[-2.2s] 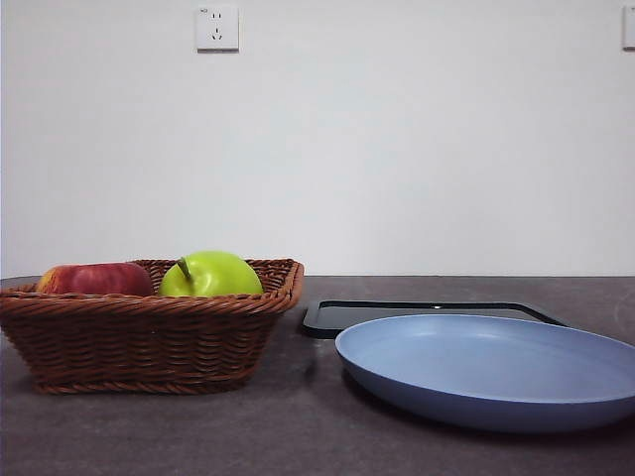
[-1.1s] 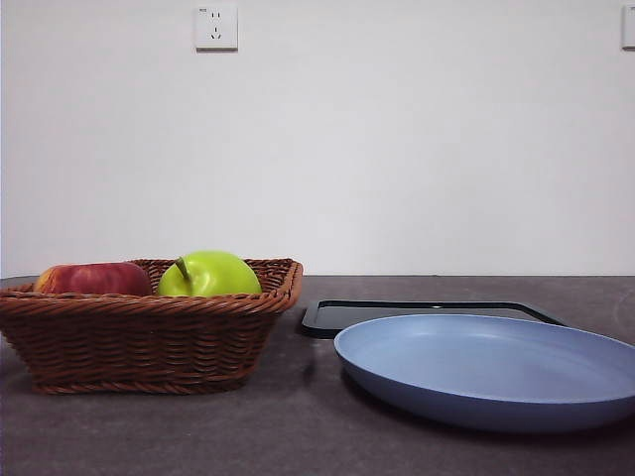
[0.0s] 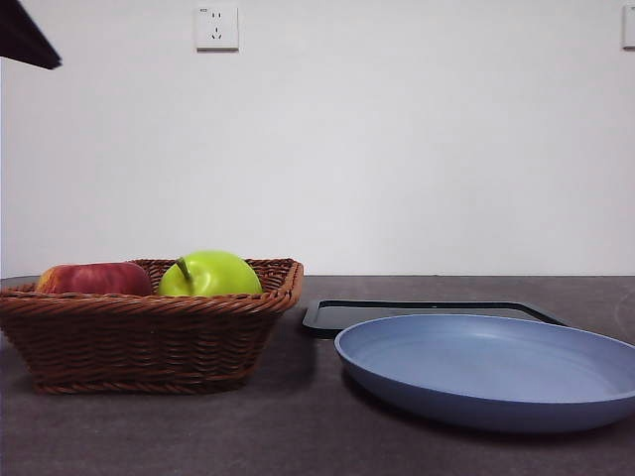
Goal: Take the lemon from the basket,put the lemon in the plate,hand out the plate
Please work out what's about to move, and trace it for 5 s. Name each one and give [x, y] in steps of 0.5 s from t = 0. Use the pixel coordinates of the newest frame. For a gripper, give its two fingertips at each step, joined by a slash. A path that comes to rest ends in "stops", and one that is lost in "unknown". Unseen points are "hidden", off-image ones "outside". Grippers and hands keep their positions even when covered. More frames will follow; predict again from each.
blue plate: [495, 373] [495, 373] [496, 372] [506, 347] [530, 238] [535, 239] [531, 237] [511, 235] [473, 247] stops
yellow lemon: hidden hidden hidden hidden hidden hidden hidden [284, 127] [417, 12] [466, 109] [467, 206]
left gripper: [55, 67]/[61, 63] [68, 98]/[107, 58] [53, 112]/[108, 62] [74, 121]/[127, 77] [162, 162]/[208, 140] [189, 263]/[224, 265] [197, 255]/[232, 260] [260, 135]/[301, 132] [389, 30]/[442, 10] [432, 120]/[491, 117] [420, 200]/[488, 209]
right gripper: outside [619, 302]/[633, 314] [597, 353]/[633, 377] [620, 356]/[633, 369] outside outside outside outside [590, 241]/[603, 252] [585, 239]/[598, 250] [586, 240]/[598, 251]

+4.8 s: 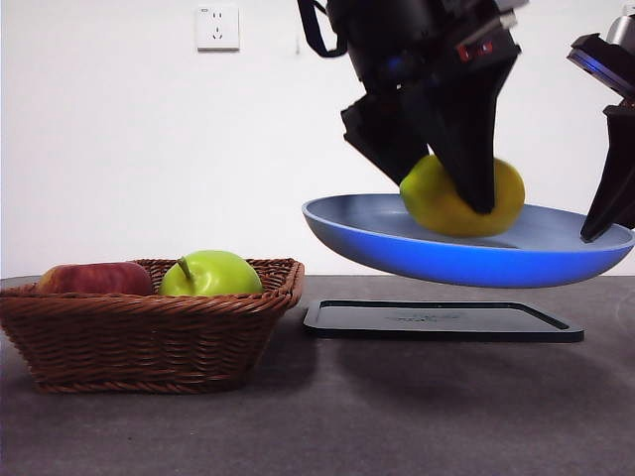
blue plate: [469, 241] [469, 251] [454, 256] [423, 293] [423, 303] stops
yellow lemon: [462, 196] [473, 222] [432, 237] [403, 282] [405, 291] stops
left gripper: [425, 195]/[486, 210] [408, 203]/[487, 204] [290, 67]/[340, 34] outside outside outside outside outside outside outside outside
right gripper: [585, 239]/[598, 250] [586, 241]/[598, 252] [561, 244]/[571, 251] [509, 284]/[517, 288] [487, 286]/[527, 304] [513, 164]/[532, 169] outside [611, 43]/[616, 50] [620, 59]/[625, 67] stops

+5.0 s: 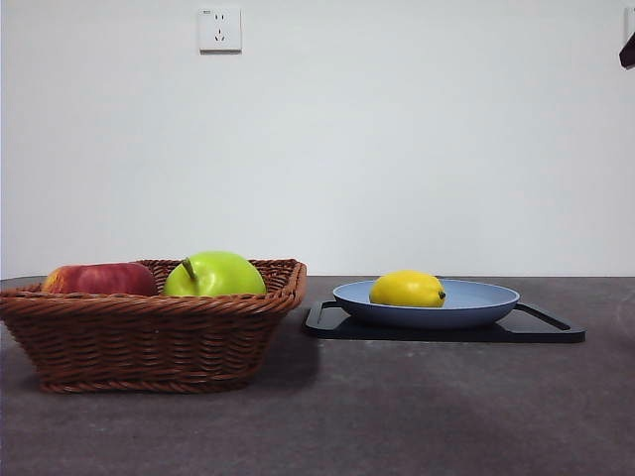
right gripper: [620, 59]/[625, 67] [620, 59]/[625, 68] [620, 59]/[625, 68] [621, 59]/[626, 68] [633, 49]/[633, 57] outside outside outside outside outside outside

